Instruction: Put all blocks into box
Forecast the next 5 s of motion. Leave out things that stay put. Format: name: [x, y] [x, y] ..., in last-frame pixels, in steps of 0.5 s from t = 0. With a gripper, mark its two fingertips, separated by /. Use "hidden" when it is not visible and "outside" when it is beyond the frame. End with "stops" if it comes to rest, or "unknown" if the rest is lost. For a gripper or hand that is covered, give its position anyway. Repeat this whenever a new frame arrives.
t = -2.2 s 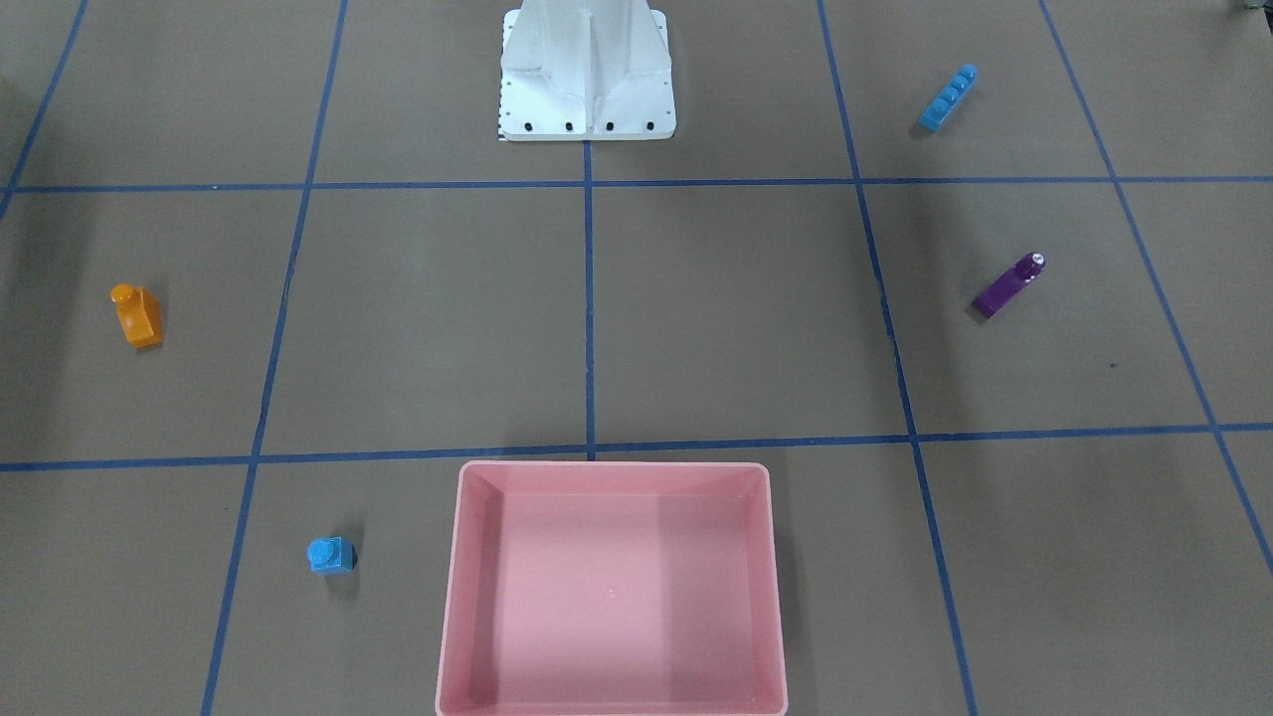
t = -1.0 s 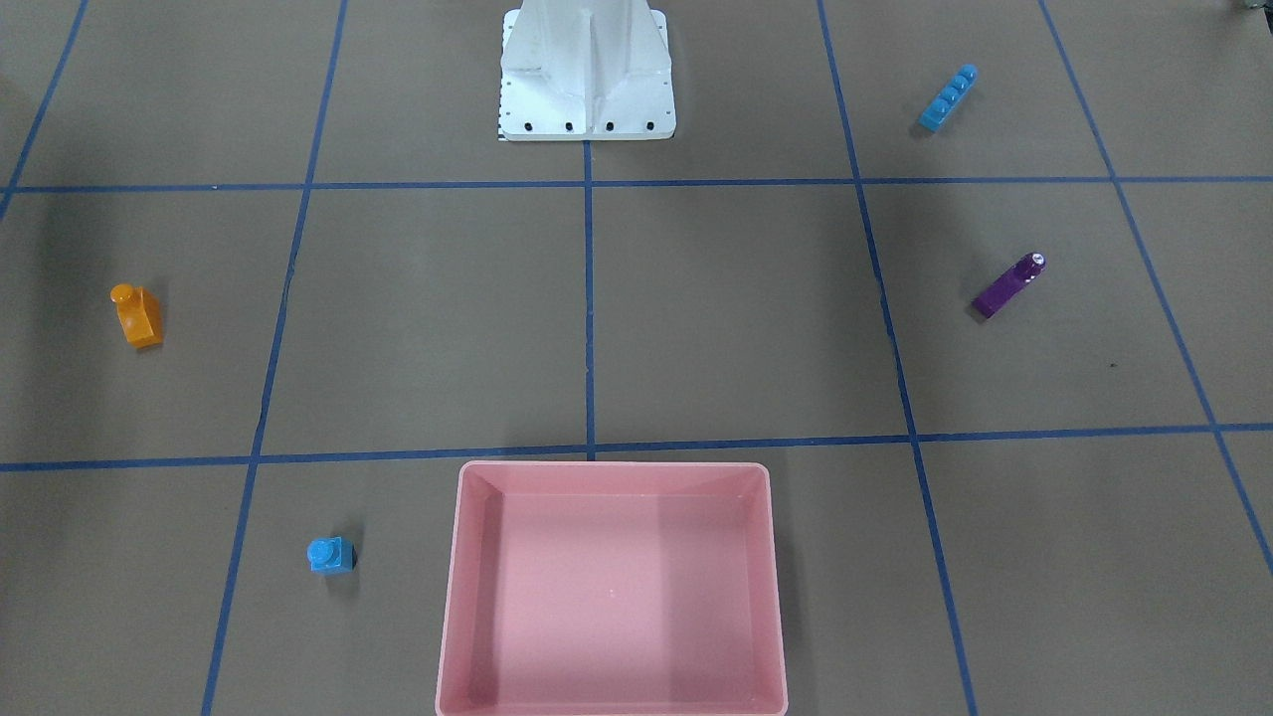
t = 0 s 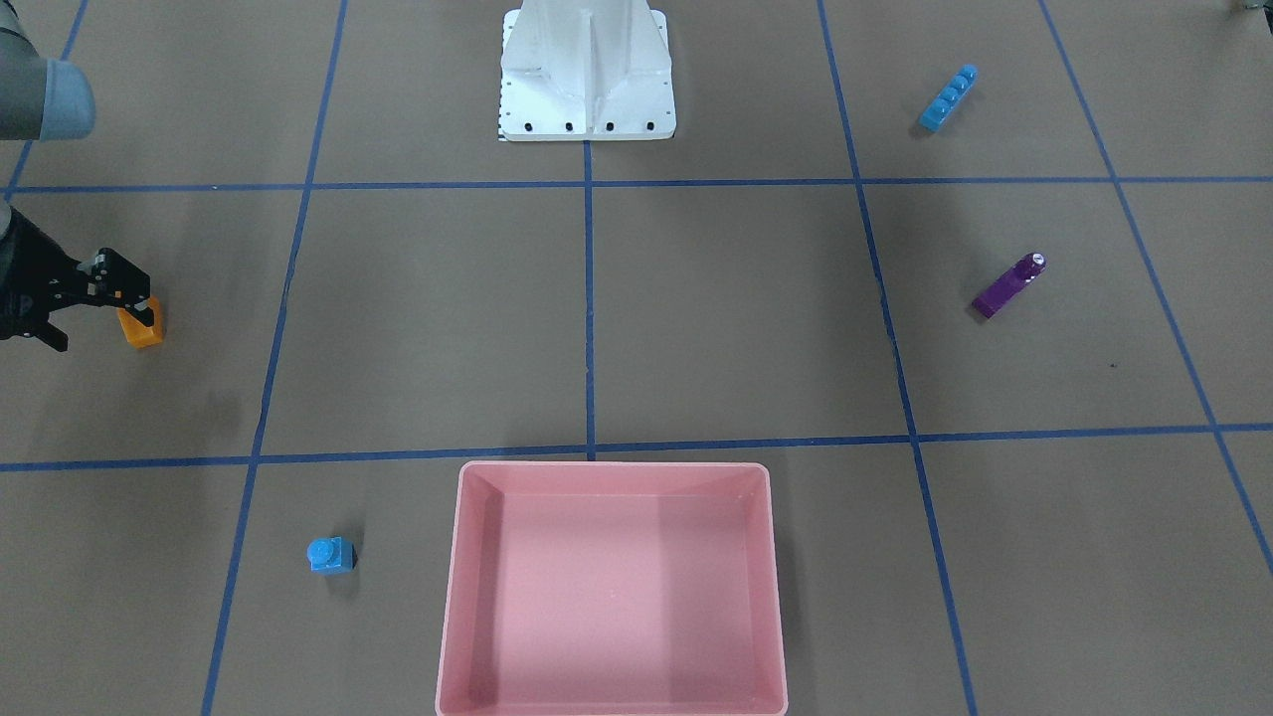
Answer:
orange block: [137, 316] [137, 316] [137, 316] [129, 318] [116, 320] [104, 322] [103, 325] [130, 333] [164, 337] [161, 324] [198, 348]
robot's left gripper: outside outside outside outside outside outside [1231, 294]/[1156, 266] [1110, 285]/[1050, 248] [1062, 288]/[1006, 250] [1048, 287]/[994, 250] [1039, 289]/[987, 252]
robot's right gripper: [153, 325]/[73, 349] [166, 316]/[91, 339] [176, 310]/[104, 334] [173, 302]/[105, 323] [155, 304]/[129, 312] [135, 308]/[107, 316] [128, 312]/[99, 322] [167, 326]/[136, 339] [204, 328]/[173, 344] [198, 313]/[165, 331] [216, 308]/[181, 329]

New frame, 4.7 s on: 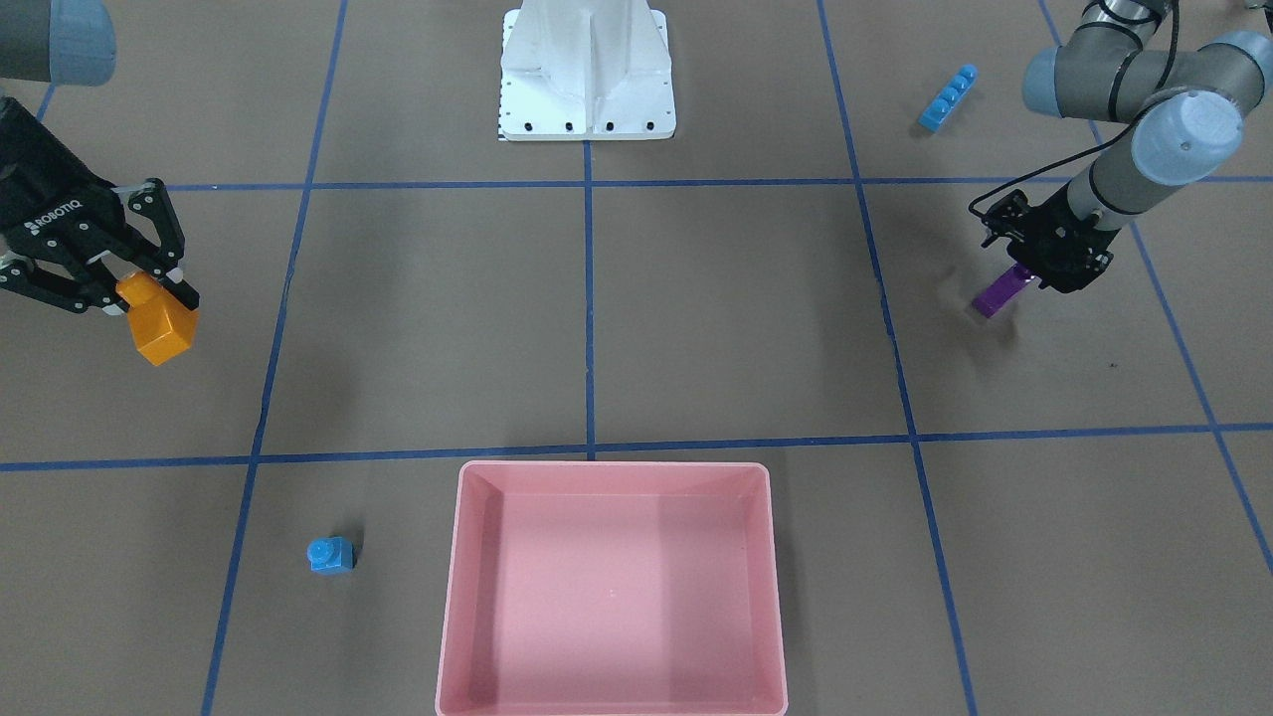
orange block: [155, 318] [241, 378] [327, 439] [460, 518] [583, 596] [593, 634] [599, 662] stops
purple block: [1006, 286] [1002, 285] [997, 284] [1000, 279] [1008, 275] [970, 297] [926, 324] [841, 391] [716, 498] [668, 559] [661, 595]
robot's left gripper: [1040, 286]/[987, 249] [1038, 290]/[987, 254] [1010, 282]/[991, 267] [999, 270]/[980, 255] [1016, 272]/[997, 255] [992, 291]/[970, 276] [926, 305]/[900, 294] [853, 375]/[823, 370] [717, 478]/[685, 478] [652, 556]/[618, 560] [659, 589]/[625, 595]
robot's right gripper: [200, 310]/[166, 329] [248, 330]/[213, 352] [362, 420]/[325, 443] [531, 502]/[495, 521] [602, 569]/[567, 586] [622, 562]/[536, 602] [584, 534]/[484, 565] [420, 539]/[314, 568] [333, 541]/[230, 572] [337, 543]/[245, 576] [359, 542]/[275, 575]

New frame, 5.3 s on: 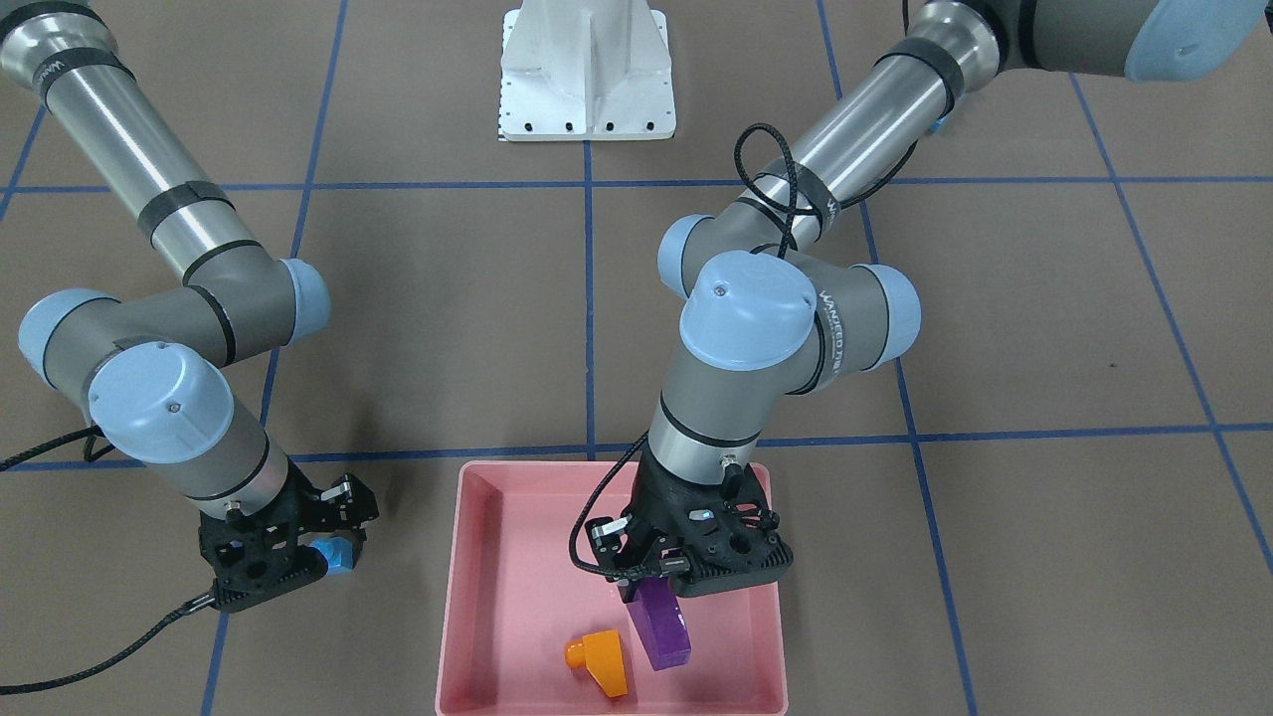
purple block: [656, 619] [676, 619] [696, 619] [714, 619] stops
small blue block: [330, 555] [330, 560] [329, 565] [331, 570] [354, 581] [385, 590] [484, 587] [550, 586] [563, 588] [576, 590] [579, 591]
robot's left gripper: [660, 592]/[627, 597] [667, 597]/[633, 603] [691, 589]/[605, 604] [699, 541]/[604, 555] [870, 389]/[791, 398] [979, 275]/[905, 273] [973, 208]/[904, 199] [999, 159]/[935, 139] [1015, 126]/[957, 100] [978, 97]/[925, 74] [984, 96]/[931, 74]
robot's right gripper: [362, 539]/[280, 571] [368, 539]/[288, 569] [360, 549]/[308, 569] [350, 572]/[318, 584] [342, 584]/[307, 596] [410, 588]/[371, 599] [515, 584]/[478, 595] [586, 579]/[553, 589] [622, 571]/[564, 586] [647, 548]/[545, 567] [589, 489]/[479, 504]

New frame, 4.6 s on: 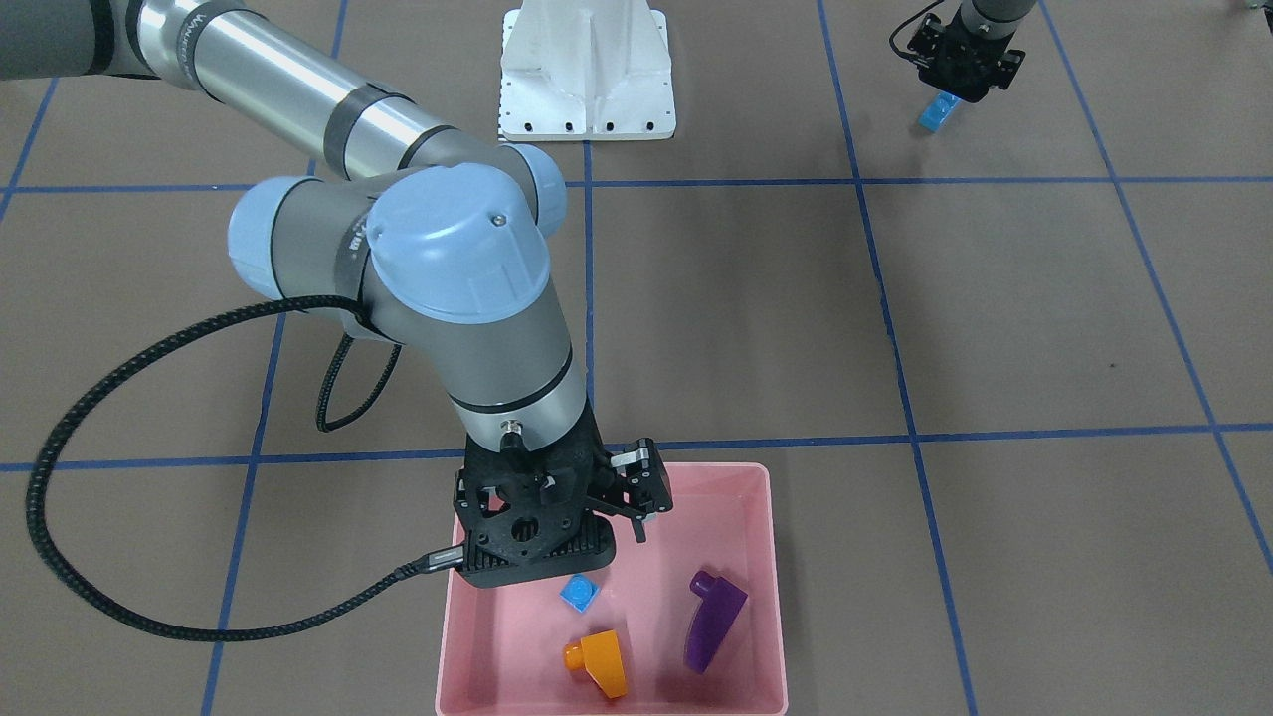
long blue block: [947, 97] [947, 97] [945, 98] [943, 99] [933, 94] [920, 82] [904, 78] [903, 118] [899, 153] [881, 159] [863, 165]
robot's left gripper: [975, 94]/[922, 71] [986, 98]/[933, 77] [986, 99]/[934, 78] [971, 106]/[921, 85] [947, 96]/[924, 87] [932, 70]/[912, 63] [907, 75]/[886, 67] [908, 127]/[887, 117] [898, 154]/[876, 144] [872, 163]/[849, 152] [854, 169]/[830, 158]
robot's right gripper: [641, 539]/[537, 556] [562, 477]/[453, 493] [422, 446]/[316, 462] [297, 388]/[189, 408] [214, 361]/[104, 382] [156, 338]/[49, 358] [95, 296]/outside [31, 242]/outside outside outside outside

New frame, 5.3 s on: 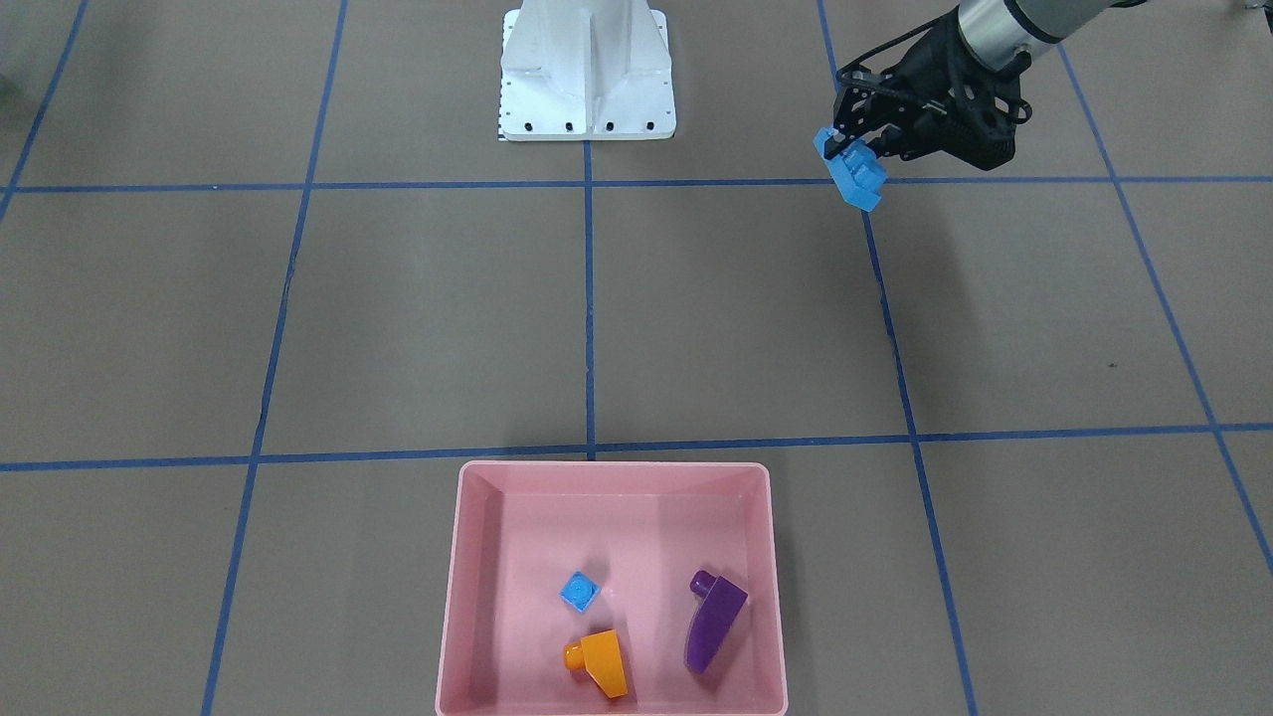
long blue block: [851, 169] [855, 171] [858, 173] [849, 190] [834, 214] [819, 239] [804, 265] [747, 303] [688, 342] [647, 420] [622, 515]
robot's left gripper: [850, 170]/[826, 158] [849, 170]/[825, 159] [856, 174]/[832, 163] [849, 178]/[824, 167] [827, 217]/[801, 206] [822, 238]/[795, 227] [806, 264]/[778, 254] [778, 289]/[750, 279] [697, 335]/[666, 326] [623, 428]/[589, 419] [621, 543]/[587, 538]

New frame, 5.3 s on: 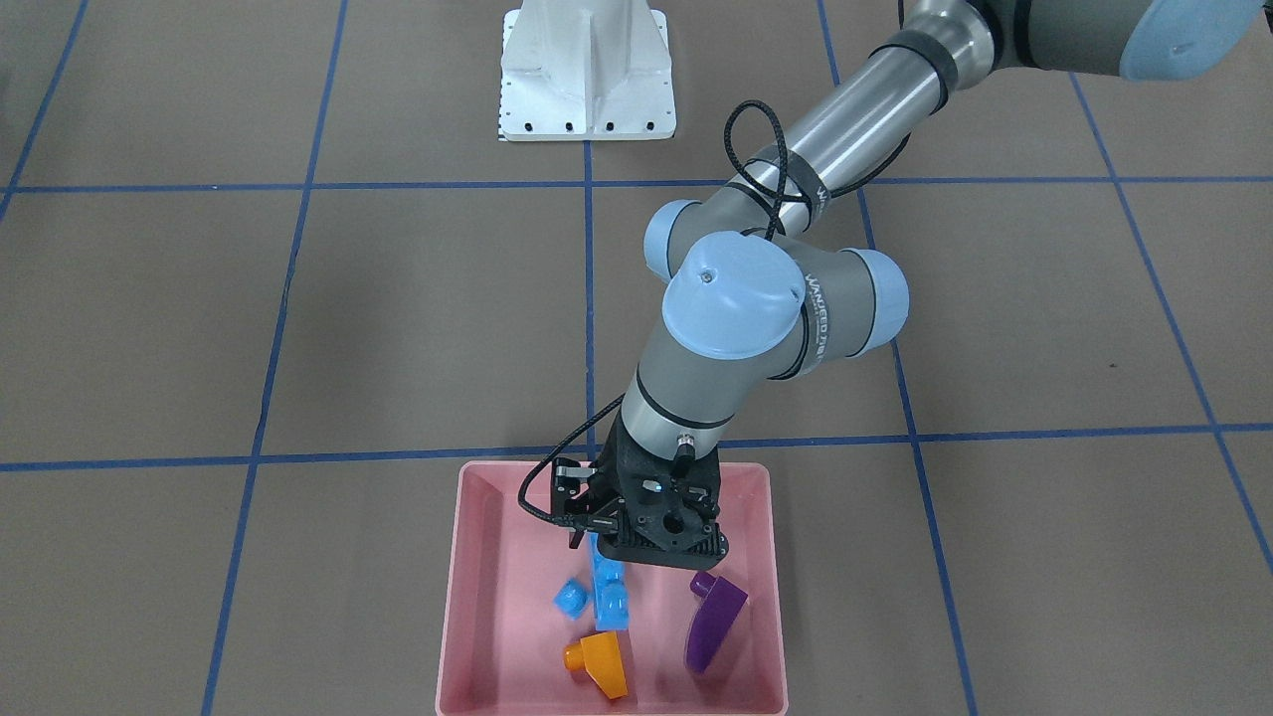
small blue block: [571, 597] [542, 626] [514, 656] stops
long blue block: [607, 577] [619, 564] [630, 551] [631, 551] [631, 551] [631, 551] [631, 551] [631, 551] [633, 550] [644, 547] [652, 545]
green block: hidden hidden hidden hidden hidden hidden [143, 617] [336, 584] [556, 550] [544, 564] [535, 575]
robot's left gripper: [631, 552]/[580, 545] [643, 543]/[552, 532] [630, 531]/[539, 522] [636, 526]/[548, 518] [670, 515]/[588, 509] [740, 499]/[663, 492] [902, 531]/[827, 533] [1145, 535]/[1086, 551] [1262, 525]/[1201, 538] outside/[1230, 516] outside
robot's right gripper: outside outside outside outside outside outside [12, 639]/outside [433, 586]/[386, 597] [605, 557]/[546, 572] [632, 536]/[524, 565] [469, 459]/[354, 485]

